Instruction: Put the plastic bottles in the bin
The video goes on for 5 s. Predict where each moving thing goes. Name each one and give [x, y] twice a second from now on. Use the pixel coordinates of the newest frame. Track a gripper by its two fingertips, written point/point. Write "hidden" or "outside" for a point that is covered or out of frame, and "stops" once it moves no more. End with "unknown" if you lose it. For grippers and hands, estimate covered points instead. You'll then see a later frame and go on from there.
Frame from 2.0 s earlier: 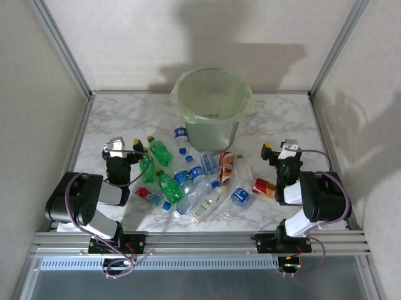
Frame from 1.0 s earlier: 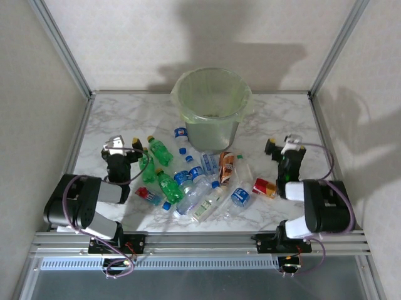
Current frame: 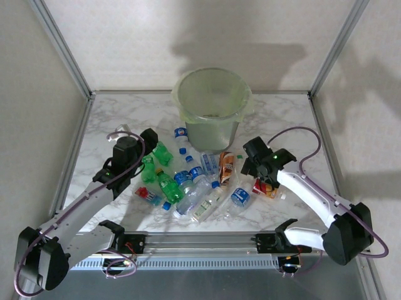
red and gold label bottle: [268, 189] [268, 189] [268, 189] [270, 187] [271, 184] [275, 162] [278, 139] [282, 116] hidden hidden hidden
robot's left gripper: [137, 142]/[151, 131] [141, 142]/[154, 132] [146, 142]/[159, 133] [148, 142]/[161, 133] [148, 141]/[161, 133] [148, 141]/[160, 133] [148, 138]/[160, 130] [148, 137]/[160, 129] [155, 140]/[167, 133] [174, 149]/[188, 147] [199, 171]/[215, 178]
robot's right gripper: [250, 170]/[271, 179] [257, 179]/[273, 196] [259, 169]/[268, 190] [260, 176]/[267, 196] [264, 175]/[270, 193] [266, 176]/[272, 190] [271, 159]/[278, 171] [272, 108]/[282, 119] [230, 82]/[245, 88] [222, 84]/[241, 91] [234, 94]/[255, 101]

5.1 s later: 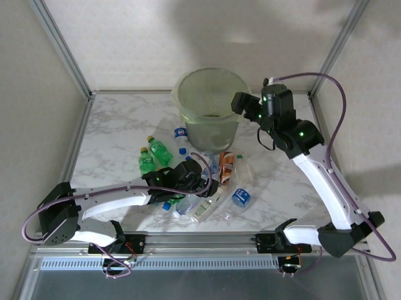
clear bottle with purple label: [192, 198] [192, 198] [192, 198] [192, 198] [192, 198] [191, 193] [186, 164] [193, 135] [194, 131] [193, 141] [186, 211]
square clear bottle with green neck band: [208, 204] [208, 204] [208, 204] [208, 204] [208, 204] [208, 204] [207, 204] [207, 204] [207, 204] [208, 206] [216, 216]
robot's left gripper: [200, 174]/[215, 182] [199, 177]/[215, 188] [197, 178]/[213, 188] [198, 179]/[211, 188] [198, 179]/[209, 186] [199, 170]/[209, 175] [179, 132]/[189, 131] [181, 111]/[186, 106] [182, 105]/[186, 99] [181, 107]/[186, 99] [171, 111]/[181, 100]
robot's right gripper: [238, 98]/[259, 105] [241, 108]/[262, 116] [240, 111]/[262, 119] [240, 111]/[262, 120] [241, 113]/[263, 121] [240, 111]/[262, 120] [225, 118]/[245, 117] [196, 140]/[211, 131] [188, 142]/[202, 132] [190, 139]/[201, 132] [192, 137]/[207, 131]

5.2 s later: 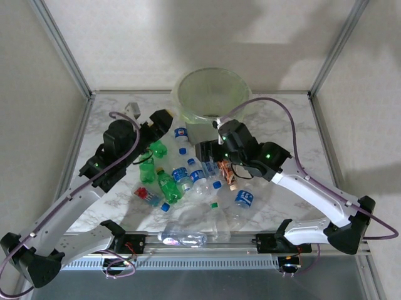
clear bottle with purple label: [184, 239] [186, 237] [187, 239] [185, 239] [186, 217] [200, 133] [209, 91] hidden hidden hidden hidden
blue-capped bottle with red flower label: [150, 197] [150, 197] [150, 197] [150, 197] [150, 197] [150, 197] [150, 197] [150, 197] [150, 198] [150, 198] [154, 185]
robot's left gripper: [157, 123]/[169, 113] [144, 150]/[159, 139] [138, 159]/[151, 146] [131, 166]/[141, 152] [130, 169]/[140, 155] [126, 176]/[136, 162] [130, 189]/[141, 176] [135, 197]/[148, 184] [138, 199]/[152, 188] [141, 197]/[151, 188] [146, 183]/[154, 176]
robot's right gripper: [199, 148]/[219, 144] [195, 220]/[214, 208] [183, 238]/[196, 218] [182, 247]/[189, 229] [180, 232]/[185, 221] [184, 123]/[197, 118] [206, 72]/[220, 73] [206, 81]/[228, 82] [204, 86]/[228, 86] [209, 109]/[232, 108] [196, 127]/[216, 122]

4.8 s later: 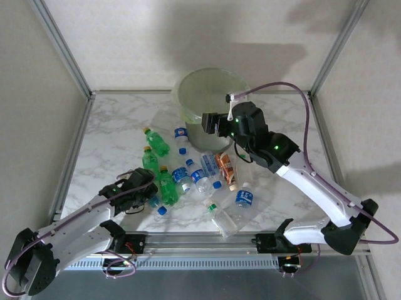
blue-capped bottle with red flower label: [150, 198] [159, 164] [167, 139] [174, 128] [176, 124] [188, 103] [205, 81] [210, 95] [216, 111] hidden hidden
green soda bottle: [151, 164] [148, 165] [142, 167] stops
robot's left gripper: [143, 196]/[152, 188] [149, 162]/[156, 154] [159, 135]/[165, 127] [166, 128]/[171, 120] [168, 126]/[174, 116] [153, 113]/[165, 96] [129, 120]/[142, 104] [136, 132]/[150, 116] [139, 132]/[153, 118] [140, 134]/[155, 121] [142, 135]/[156, 123]
robot's right gripper: [206, 115]/[228, 113] [182, 143]/[200, 136] [176, 151]/[194, 143] [166, 145]/[183, 137] [170, 140]/[182, 136] [176, 120]/[188, 118] [197, 91]/[211, 92] [200, 94]/[216, 94] [205, 92]/[228, 93] [243, 113]/[269, 118] [240, 155]/[263, 158]

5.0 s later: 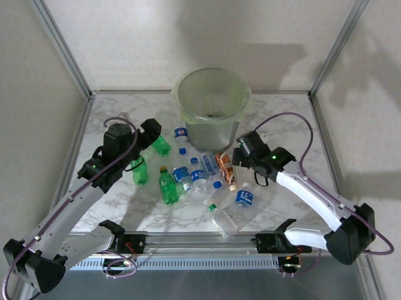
square clear bottle with green neck band: [222, 219] [222, 219] [222, 219] [222, 219] [218, 213] [215, 190] [221, 143] [227, 86] [217, 100] hidden hidden
robot's left gripper: [142, 135]/[156, 123] [142, 137]/[156, 125] [143, 139]/[156, 127] [141, 139]/[153, 127] [139, 140]/[152, 127] [139, 141]/[151, 129] [140, 143]/[152, 131] [134, 145]/[146, 132] [131, 150]/[145, 135] [129, 162]/[144, 148] [128, 167]/[144, 155]
robot's right gripper: [240, 156]/[263, 159] [217, 188]/[237, 185] [205, 217]/[224, 208] [210, 221]/[225, 214] [208, 214]/[221, 208] [207, 189]/[219, 186] [215, 124]/[227, 127] [222, 80]/[234, 85] [211, 78]/[227, 84] [209, 87]/[227, 92] [216, 119]/[235, 121]

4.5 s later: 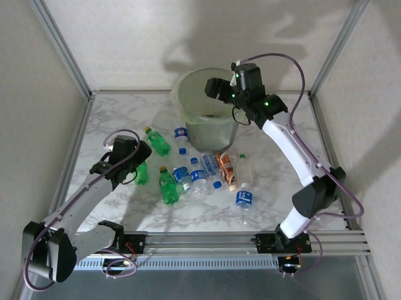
green soda bottle: [139, 167] [139, 167] [139, 167] [141, 167] [141, 163] [140, 146] [144, 129] [163, 111] [183, 93] [197, 86] [201, 95]
robot's left gripper: [129, 162]/[144, 148] [128, 167]/[144, 155] [130, 168]/[145, 156] [134, 169]/[147, 159] [136, 169]/[147, 160] [135, 164]/[145, 156] [139, 126]/[148, 117] [169, 91]/[180, 83] [192, 77]/[203, 70] [190, 82]/[205, 74] [192, 80]/[207, 72]
robot's right gripper: [209, 86]/[227, 91] [216, 118]/[235, 120] [214, 123]/[233, 125] [212, 124]/[231, 126] [212, 124]/[231, 126] [213, 124]/[232, 126] [214, 126]/[233, 128] [215, 126]/[234, 128] [218, 125]/[237, 128] [221, 127]/[240, 130] [223, 128]/[244, 130]

